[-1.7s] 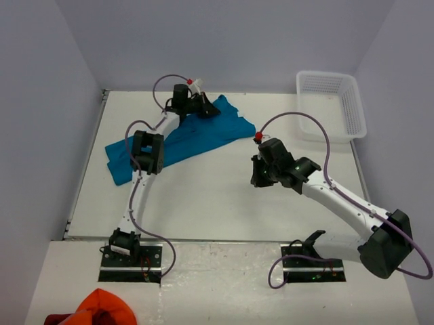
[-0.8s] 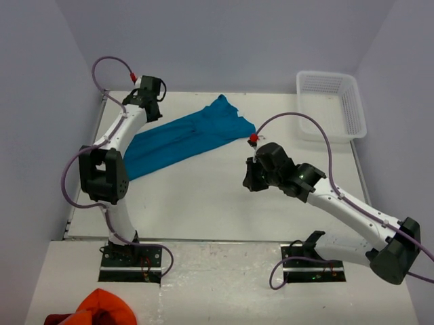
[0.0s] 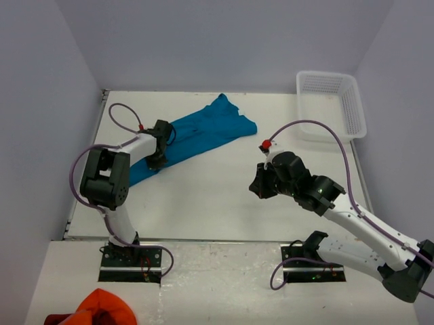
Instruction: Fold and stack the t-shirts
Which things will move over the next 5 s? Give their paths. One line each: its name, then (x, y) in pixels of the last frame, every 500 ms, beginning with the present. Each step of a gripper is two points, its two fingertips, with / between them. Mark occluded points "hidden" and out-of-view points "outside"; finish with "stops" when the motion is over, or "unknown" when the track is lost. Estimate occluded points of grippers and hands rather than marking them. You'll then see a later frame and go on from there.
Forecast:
teal t-shirt: (186, 140) (207, 150) (222, 163) (224, 171) (224, 173) (226, 170) (223, 166) (219, 161) stops
robot's left gripper: (156, 171)/(156, 171) (202, 173)/(202, 173) (240, 203)/(240, 203) (240, 161)/(240, 161) (237, 133)/(237, 133) (235, 129)/(235, 129) (224, 125)/(224, 125) (211, 120)/(211, 120) (215, 109)/(223, 110) (191, 154)/(199, 153) (183, 170)/(191, 168)
robot's right gripper: (249, 187)/(249, 187) (253, 187)/(253, 187) (257, 181)/(257, 181) (255, 179)/(266, 178) (259, 175)/(259, 175) (257, 179)/(257, 179) (257, 175)/(257, 175) (251, 186)/(257, 186) (242, 206)/(254, 207) (241, 214)/(251, 216) (235, 217)/(242, 218)

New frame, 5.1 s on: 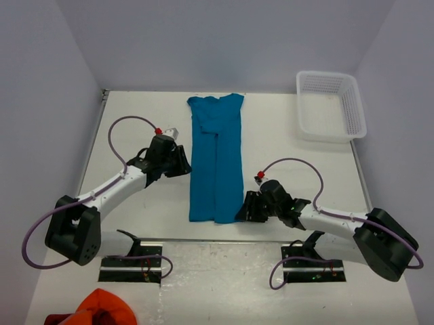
teal t-shirt: (217, 158) (217, 158) (217, 158) (217, 158) (218, 158) (218, 158) (218, 160) (216, 168) (214, 166) (213, 155) (213, 147)
robot's left gripper: (183, 171)/(191, 169) (179, 190)/(188, 188) (179, 205)/(191, 202) (187, 211)/(198, 210) (194, 217)/(204, 216) (196, 218)/(201, 217) (197, 220)/(197, 220) (199, 232)/(199, 232) (193, 232)/(193, 232) (193, 176)/(193, 176) (192, 157)/(192, 157)
robot's right gripper: (235, 218)/(242, 219) (240, 219)/(240, 219) (240, 219)/(240, 219) (240, 219)/(240, 219) (242, 218)/(242, 218) (242, 218)/(242, 218) (243, 220)/(243, 220) (244, 229)/(244, 229) (247, 226)/(247, 226) (240, 168)/(240, 168) (239, 154)/(239, 154)

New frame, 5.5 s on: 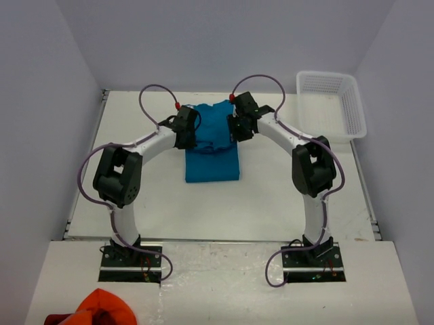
teal t-shirt: (211, 142) (211, 142) (210, 142) (210, 142) (208, 146) (205, 154) (202, 159) stops
robot's left gripper: (189, 147)/(190, 146) (190, 116)/(192, 116) (198, 159)/(198, 159) (196, 174)/(196, 174) (193, 179)/(193, 179) (188, 190)/(188, 190) (180, 193)/(188, 193) (178, 194)/(189, 193) (175, 190)/(188, 189) (172, 191)/(184, 189) (170, 192)/(183, 190)
robot's right gripper: (231, 142)/(238, 140) (239, 125)/(241, 124) (231, 168)/(231, 168) (228, 179)/(228, 179) (228, 189)/(228, 189) (222, 174)/(224, 174) (230, 196)/(240, 195) (223, 196)/(234, 195) (218, 196)/(229, 196) (215, 196)/(224, 196) (215, 199)/(222, 199)

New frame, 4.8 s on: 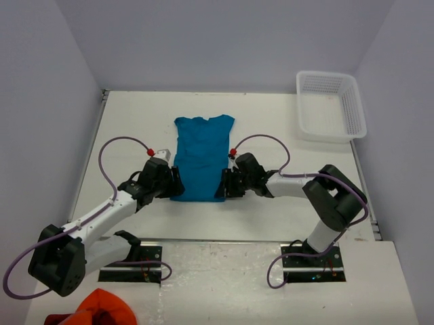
teal t-shirt: (202, 159) (202, 159) (202, 159) (202, 159) (202, 159) (202, 159) (203, 160) (204, 162) (211, 167) (214, 168) (214, 159)
robot's left gripper: (171, 190)/(184, 188) (169, 195)/(182, 193) (169, 197)/(182, 195) (167, 198)/(182, 195) (168, 201)/(177, 199) (171, 197)/(177, 196) (175, 197)/(175, 197) (178, 201)/(178, 201) (184, 201)/(184, 201) (185, 204)/(185, 204) (194, 169)/(194, 169)
robot's right gripper: (215, 197)/(222, 197) (217, 201)/(223, 201) (218, 201)/(220, 202) (220, 202)/(220, 202) (221, 202)/(221, 202) (222, 202)/(222, 202) (223, 202)/(223, 202) (231, 201)/(231, 201) (239, 204)/(239, 204) (240, 210)/(240, 210) (238, 178)/(238, 178)

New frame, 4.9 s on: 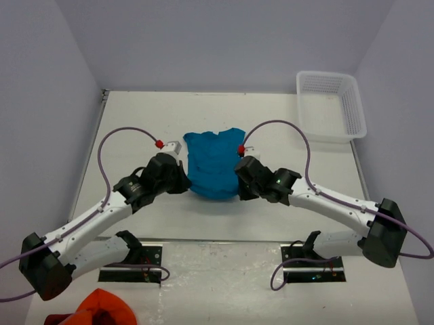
teal t-shirt: (214, 163) (214, 149) (212, 142) (212, 142) (212, 142) (214, 153) (216, 164) (218, 163) (219, 163) (216, 155) (213, 150)
robot's left gripper: (190, 183)/(190, 183) (190, 129)/(190, 129) (181, 118)/(196, 118) (202, 125)/(202, 125) (214, 150)/(214, 150) (213, 167)/(213, 167) (210, 178)/(210, 178) (212, 152)/(212, 152) (212, 143)/(212, 143) (208, 133)/(208, 133) (207, 128)/(207, 128)
robot's right gripper: (240, 192)/(240, 192) (236, 135)/(237, 135) (232, 124)/(249, 122) (230, 129)/(230, 129) (224, 136)/(224, 136) (226, 137)/(226, 137) (233, 154)/(233, 154) (239, 151)/(239, 151) (240, 145)/(240, 145) (234, 155)/(234, 155) (235, 164)/(245, 164)

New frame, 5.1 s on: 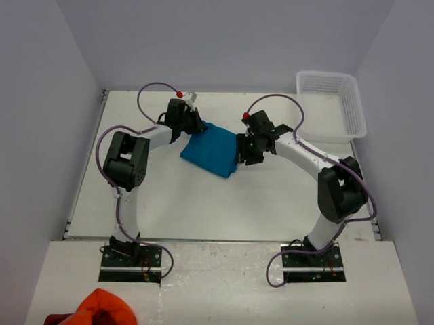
teal t-shirt: (213, 149) (213, 149) (221, 161) (224, 166) (224, 166) (224, 166) (224, 166) (238, 169) (249, 171) (242, 165) (222, 150)
robot's left gripper: (206, 128)/(206, 128) (203, 136)/(203, 136) (210, 153)/(210, 153) (194, 140)/(210, 140) (187, 151)/(198, 152) (194, 157)/(204, 158) (196, 157)/(205, 157) (220, 164)/(227, 165) (232, 167)/(232, 167) (225, 161)/(225, 161) (187, 140)/(187, 140)
robot's right gripper: (236, 164)/(245, 164) (238, 161)/(247, 161) (234, 165)/(243, 165) (235, 168)/(245, 167) (239, 172)/(249, 171) (241, 172)/(251, 170) (242, 172)/(252, 171) (243, 173)/(254, 171) (244, 172)/(255, 171) (245, 175)/(255, 174) (244, 176)/(254, 175)

